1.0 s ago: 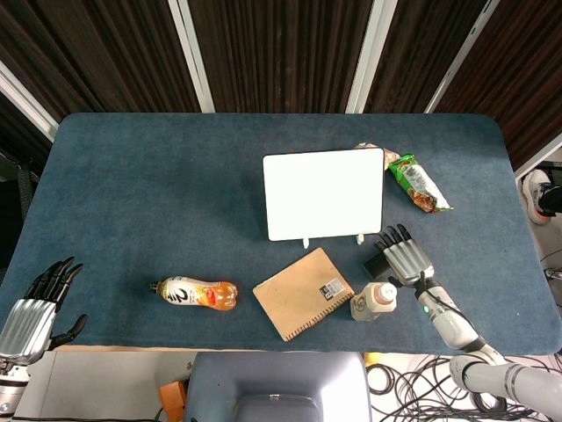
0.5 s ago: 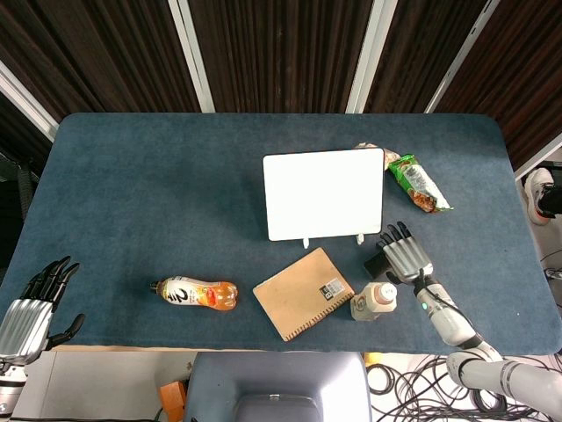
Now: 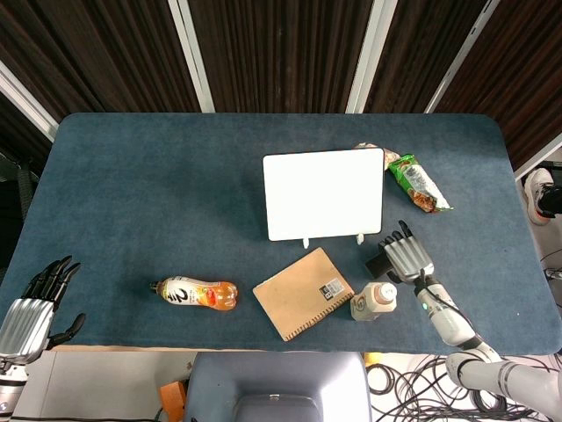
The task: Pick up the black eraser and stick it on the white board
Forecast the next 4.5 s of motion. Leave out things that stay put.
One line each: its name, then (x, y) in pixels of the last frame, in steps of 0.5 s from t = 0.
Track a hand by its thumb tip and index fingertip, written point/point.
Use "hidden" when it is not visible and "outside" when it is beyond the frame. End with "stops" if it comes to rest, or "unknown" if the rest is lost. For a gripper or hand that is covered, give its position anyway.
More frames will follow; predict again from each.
black eraser: (386, 260) (380, 245) (366, 214) (349, 186) (352, 187) (356, 187) (359, 186) stops
right robot hand: (387, 272)/(380, 245) (382, 258)/(374, 231) (366, 227)/(360, 201) (342, 198)/(337, 175) (345, 196)/(341, 176) (348, 195)/(344, 175) (351, 192)/(347, 171) (353, 187)/(347, 157) (359, 193)/(351, 168) (415, 277)/(414, 229)

